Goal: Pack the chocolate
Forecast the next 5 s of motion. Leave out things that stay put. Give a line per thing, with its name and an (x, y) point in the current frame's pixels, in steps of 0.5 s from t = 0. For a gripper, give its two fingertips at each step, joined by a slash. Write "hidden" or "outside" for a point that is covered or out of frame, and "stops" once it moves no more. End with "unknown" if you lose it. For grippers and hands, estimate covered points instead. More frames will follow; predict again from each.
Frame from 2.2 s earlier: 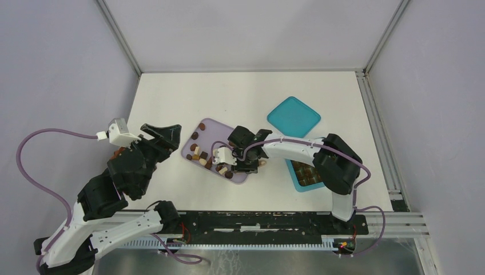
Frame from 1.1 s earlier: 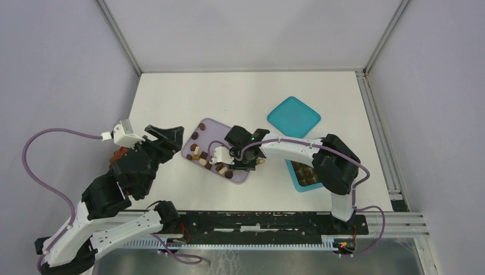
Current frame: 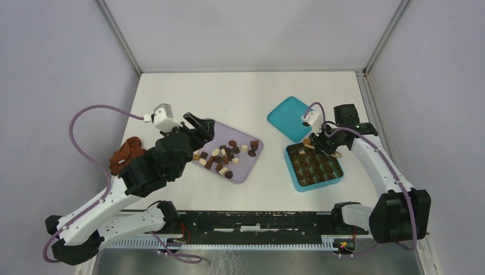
wooden tongs: (324, 150) (330, 151) (334, 152) (331, 152) (327, 152) (315, 151) (277, 152) (251, 156) (252, 156) (250, 157) (247, 157)
caramel chocolate piece: (306, 142) (313, 144) (318, 145) (314, 147) (311, 149) hidden hidden hidden hidden hidden hidden
robot's left gripper: (198, 129)/(213, 120) (209, 130)/(224, 122) (215, 130)/(231, 123) (216, 130)/(232, 123) (216, 130)/(232, 123) (218, 131)/(233, 124) (195, 129)/(211, 122) (183, 133)/(197, 125) stops
robot's right gripper: (315, 151)/(318, 146) (328, 154)/(331, 149) (326, 155)/(329, 150) (324, 156)/(328, 150) (324, 155)/(328, 150) (318, 151)/(321, 146) (270, 158)/(270, 152) (248, 163)/(248, 156) (251, 163)/(251, 155) (249, 162)/(249, 155) (247, 164)/(246, 157)

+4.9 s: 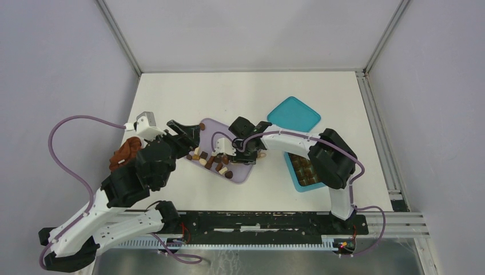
wooden tongs: (247, 157) (246, 158) (246, 158) (255, 152) (299, 142) (322, 144) (335, 149) (340, 151) (332, 145) (301, 148) (255, 163)
cream oval chocolate: hidden hidden hidden (242, 150) (282, 137) (305, 137) (318, 143) (323, 146) (321, 147) hidden hidden
robot's left gripper: (184, 134)/(199, 126) (185, 135)/(200, 127) (185, 135)/(200, 126) (185, 134)/(200, 126) (192, 132)/(207, 125) (199, 132)/(214, 124) (198, 132)/(213, 125) (198, 132)/(213, 125) (199, 132)/(214, 125) (180, 121)/(195, 113) (172, 124)/(187, 116)
robot's right gripper: (247, 163)/(246, 156) (244, 164)/(244, 156) (244, 162)/(244, 161) (249, 157)/(249, 155) (290, 138)/(291, 136) (335, 146)/(336, 145) (334, 152)/(335, 150) (332, 153)/(335, 149) (331, 149)/(334, 144) (283, 151)/(283, 144) (249, 172)/(247, 165)

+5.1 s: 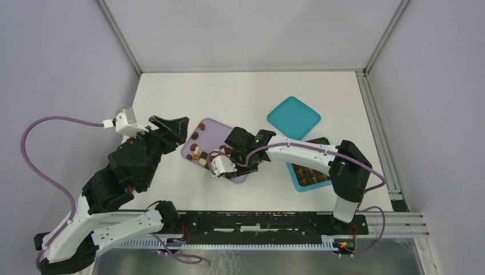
wooden tongs: (246, 166) (242, 168) hidden hidden hidden (239, 167) (278, 161) (314, 160) (319, 162) (317, 161) (313, 158)
robot's left gripper: (173, 125)/(187, 117) (172, 127)/(186, 119) (172, 128)/(186, 120) (173, 128)/(187, 120) (173, 128)/(187, 120) (175, 129)/(189, 121) (182, 128)/(196, 120) (209, 127)/(225, 121) (214, 129)/(230, 123) stops
robot's right gripper: (246, 171)/(243, 165) (245, 171)/(242, 164) (244, 172)/(241, 165) (243, 173)/(239, 165) (242, 173)/(239, 167) (241, 169)/(239, 164) (264, 150)/(264, 143) (308, 163)/(309, 158) (314, 167)/(314, 161) (310, 166)/(311, 159) (309, 166)/(310, 158)

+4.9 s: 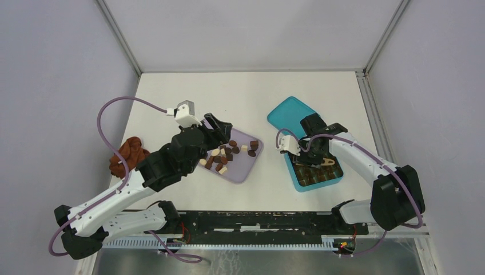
wooden tongs: (314, 161) (309, 150) (275, 143) (261, 143) (258, 145) stops
robot's left gripper: (214, 129)/(230, 124) (214, 129)/(230, 124) (196, 124)/(211, 117) (187, 128)/(201, 121) stops
robot's right gripper: (309, 167)/(310, 158) (306, 157)/(306, 149) (269, 148)/(268, 140) (261, 149)/(260, 141) (259, 151)/(258, 143) stops

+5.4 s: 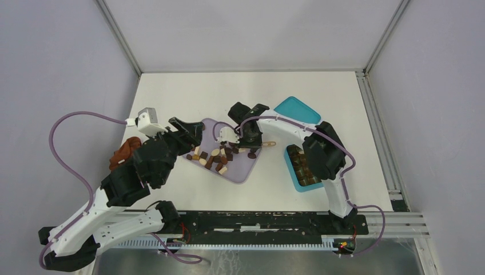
wooden tongs: (256, 145) (265, 141) (286, 139) (314, 146) (335, 154) (340, 159) (340, 159) (338, 157) (337, 153) (337, 154) (335, 158)
teal chocolate box: (314, 164) (314, 164) (314, 164) (314, 164) (314, 164) (314, 164) (313, 166) (309, 164) (305, 156) (305, 161) (306, 163)
white square chocolate: (241, 150) (247, 142) (267, 137) (295, 140) (316, 146) (322, 150) (322, 150) (320, 147) (319, 142) (318, 144) (317, 148)
robot's left gripper: (187, 130)/(202, 123) (188, 129)/(203, 122) (205, 127)/(220, 121) (245, 140)/(259, 136) (279, 152)/(289, 150) (287, 160)/(292, 159) (289, 162)/(292, 161) (286, 158)/(286, 158) (282, 147)/(282, 147) (282, 151)/(282, 151) (282, 156)/(282, 156)
robot's right gripper: (256, 148)/(255, 145) (260, 143)/(260, 139) (278, 139)/(279, 136) (309, 143)/(311, 140) (330, 154)/(332, 152) (333, 159)/(334, 156) (333, 158)/(335, 156) (331, 159)/(333, 156) (330, 150)/(331, 147) (329, 152)/(331, 150) (328, 159)/(329, 156)

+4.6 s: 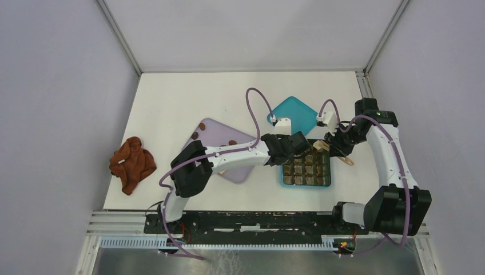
wooden tongs: (336, 155) (335, 159) (328, 159) (322, 159) (319, 158) (318, 157) (312, 149) (294, 134) (276, 126) (271, 128) (271, 128)
white square chocolate: (318, 145) (317, 150) (309, 152) (303, 155) (301, 156) stops
robot's left gripper: (282, 154)/(282, 154) (282, 156)/(284, 156) (273, 149)/(280, 147) (242, 143)/(257, 142) (231, 142)/(245, 140) (228, 141)/(242, 139) (227, 141)/(241, 139) (218, 139)/(234, 135) (240, 134)/(248, 125) (254, 113)/(262, 104) (250, 116)/(260, 107)
robot's right gripper: (329, 154)/(330, 151) (328, 159)/(329, 156) (323, 160)/(324, 157) (317, 160)/(317, 157) (314, 160)/(315, 157) (314, 160)/(315, 155) (311, 155)/(313, 150) (286, 136)/(287, 131) (266, 126)/(267, 120) (262, 130)/(263, 124) (262, 129)/(263, 124)

